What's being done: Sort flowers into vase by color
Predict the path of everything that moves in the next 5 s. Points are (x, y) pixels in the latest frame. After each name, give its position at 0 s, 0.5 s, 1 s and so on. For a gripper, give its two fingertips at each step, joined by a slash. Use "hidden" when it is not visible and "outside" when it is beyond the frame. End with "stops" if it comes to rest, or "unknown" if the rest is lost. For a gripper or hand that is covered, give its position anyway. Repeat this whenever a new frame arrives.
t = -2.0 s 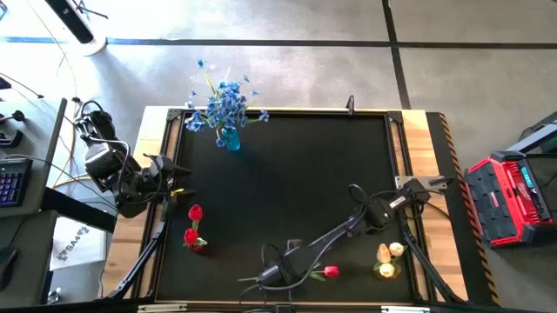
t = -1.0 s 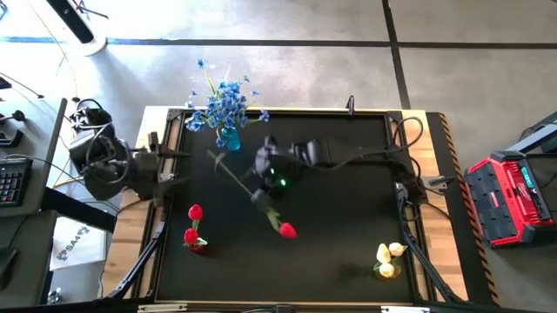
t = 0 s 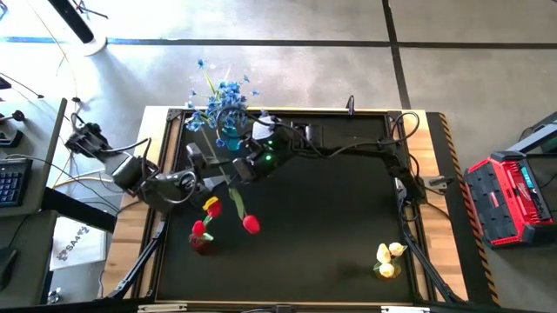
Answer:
red tulip with green stem: (231, 186) (229, 185) (218, 179) (203, 186) (189, 194) (184, 206) (186, 222) (188, 238) (191, 234) stops
left gripper: (231, 177)/(231, 161) (229, 177)/(226, 171) (218, 169)/(216, 166) (205, 188)/(204, 185) (193, 207)/(192, 204) (185, 221)/(184, 218) (180, 232)/(180, 228) (176, 243)/(176, 239) (172, 226)/(179, 212) (175, 198)/(185, 182) (178, 168)/(185, 160)
right gripper: (227, 181)/(230, 184) (225, 179)/(227, 183) (214, 168)/(218, 176) (227, 167)/(230, 173) (240, 167)/(242, 170) (246, 171)/(248, 173) (248, 178)/(250, 180) (250, 185)/(252, 187) (259, 183)/(265, 179) (258, 191)/(264, 191) (275, 184)/(278, 186)

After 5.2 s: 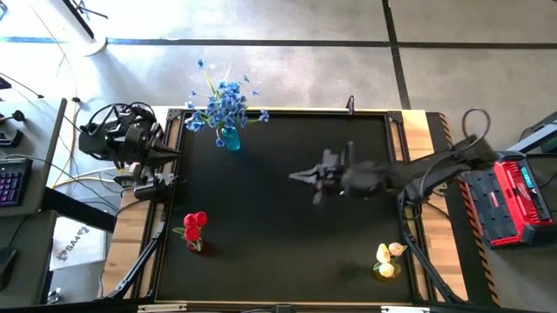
left gripper: (178, 157)/(182, 153) (181, 172)/(183, 170) (185, 190)/(186, 187) (196, 181)/(196, 179) (203, 177)/(203, 175) (207, 175)/(207, 173) (211, 174)/(211, 171) (215, 175)/(215, 173) (219, 177)/(219, 175) stops
right gripper: (289, 175)/(290, 177) (310, 166)/(310, 168) (312, 156)/(312, 158) (313, 169)/(313, 171) (321, 172)/(321, 174) (334, 169)/(334, 171) (346, 166)/(346, 167) (354, 168)/(354, 170) (355, 171)/(355, 174) (354, 174)/(354, 176) (356, 179)/(356, 181)

